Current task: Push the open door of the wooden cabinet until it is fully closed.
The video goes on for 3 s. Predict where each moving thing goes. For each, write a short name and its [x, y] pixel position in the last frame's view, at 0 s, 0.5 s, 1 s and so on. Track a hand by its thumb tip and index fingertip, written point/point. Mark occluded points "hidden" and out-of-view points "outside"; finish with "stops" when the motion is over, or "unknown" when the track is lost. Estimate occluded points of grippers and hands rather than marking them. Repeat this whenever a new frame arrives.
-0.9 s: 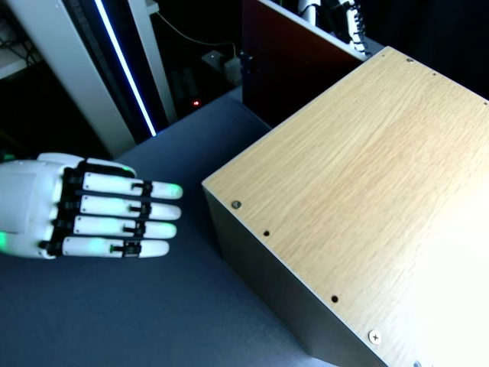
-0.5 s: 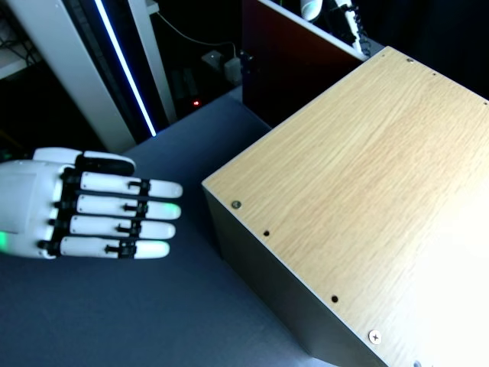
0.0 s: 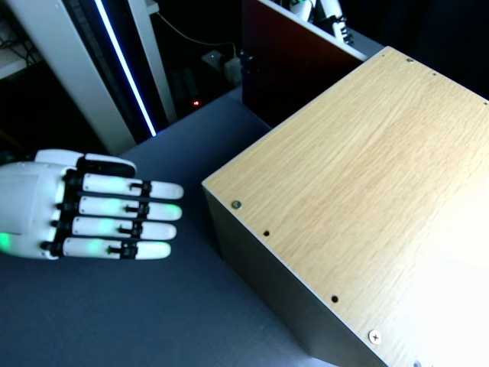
red-brown cabinet door: [296, 78] [284, 88] [274, 102] [267, 121] [269, 136] hidden hidden
right white robot hand: [298, 25]/[343, 52] [287, 32]/[332, 60] [276, 40]/[319, 69] [263, 48]/[304, 80] [258, 62]/[297, 90] [267, 63]/[313, 93] [278, 39]/[332, 68]

